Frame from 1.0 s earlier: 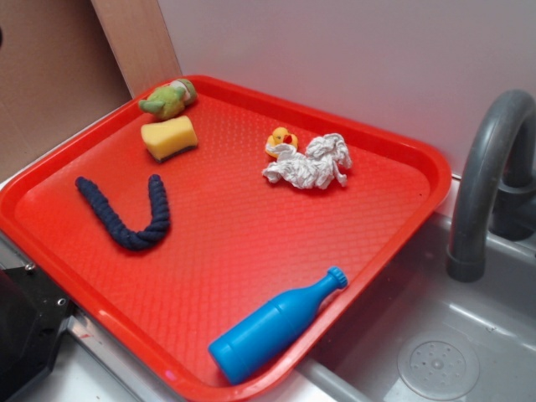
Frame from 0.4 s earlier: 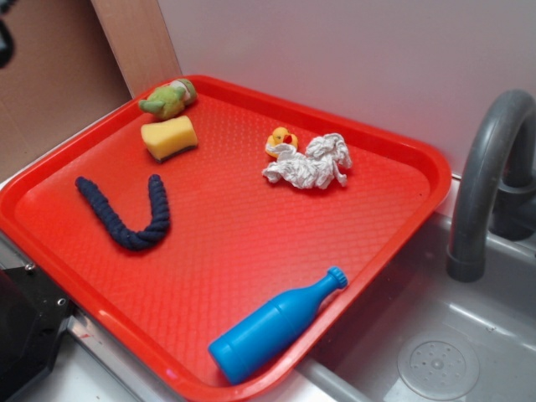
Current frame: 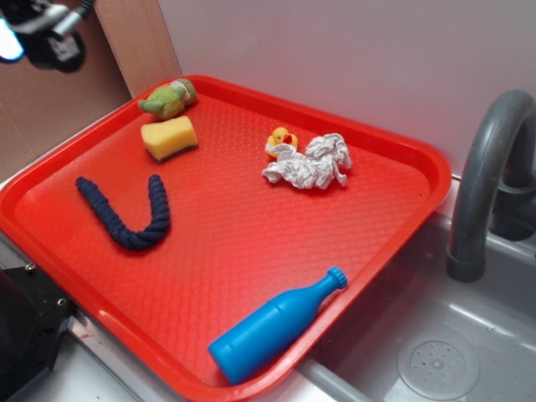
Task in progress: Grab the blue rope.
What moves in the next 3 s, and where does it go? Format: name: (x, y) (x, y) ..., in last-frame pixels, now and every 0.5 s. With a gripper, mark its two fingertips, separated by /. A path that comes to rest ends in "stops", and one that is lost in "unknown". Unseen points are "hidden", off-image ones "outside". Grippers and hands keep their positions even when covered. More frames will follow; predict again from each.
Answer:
dark blue rope: (126, 218) (126, 218) (126, 218) (126, 218) (111, 229) (103, 222) (100, 198)
robot's right gripper: (16, 53)/(62, 59) (44, 106)/(101, 107) (97, 147)/(154, 148) (114, 188)/(167, 191) (142, 204)/(191, 207) (143, 202)/(171, 204) (142, 145)/(160, 151)

